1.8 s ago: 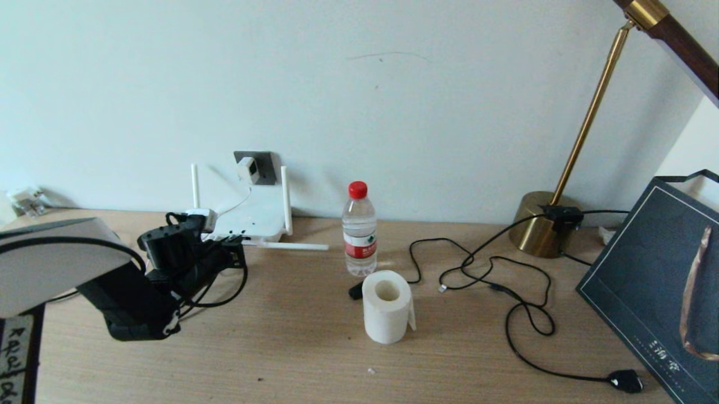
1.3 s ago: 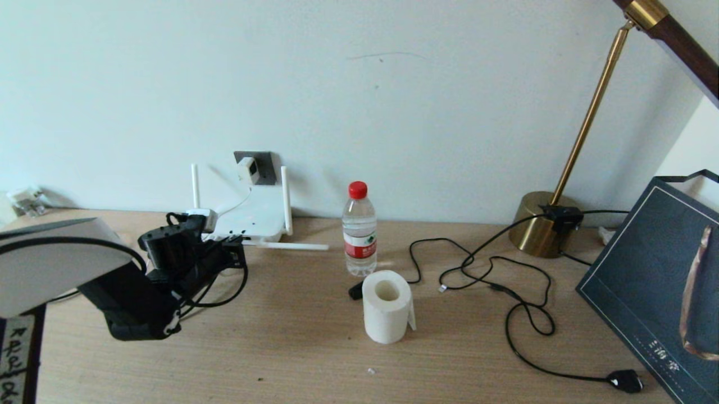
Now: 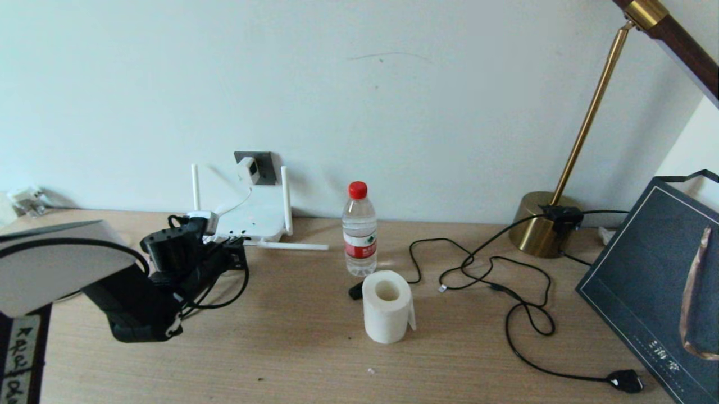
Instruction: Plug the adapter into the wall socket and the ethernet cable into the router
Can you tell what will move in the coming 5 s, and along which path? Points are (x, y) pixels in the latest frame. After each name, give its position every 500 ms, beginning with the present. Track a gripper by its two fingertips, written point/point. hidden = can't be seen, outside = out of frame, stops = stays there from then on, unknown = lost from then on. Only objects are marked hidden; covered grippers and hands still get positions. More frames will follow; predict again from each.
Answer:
black robot gripper: (235, 240)/(243, 242) (236, 243)/(244, 245) (237, 246)/(245, 248) (236, 244)/(243, 246) (234, 242)/(242, 244) (234, 241)/(242, 244) (234, 241)/(242, 244) (234, 241)/(242, 244) (229, 242)/(247, 245) (223, 243)/(254, 247) (220, 244)/(260, 249)

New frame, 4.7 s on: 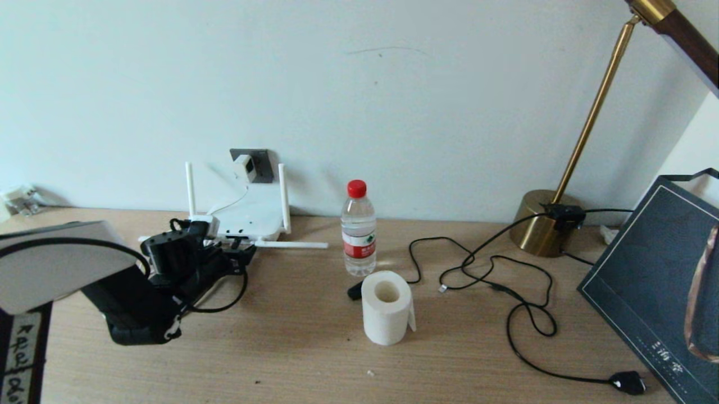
black ethernet cable: (131, 276) (130, 277) (125, 278) (120, 280) stops
black robot gripper: (221, 244)/(256, 248) (219, 245)/(261, 250) (214, 232)/(261, 239) (193, 232)/(250, 237) (110, 286)/(203, 278) (26, 339)/(155, 319) outside outside outside outside outside

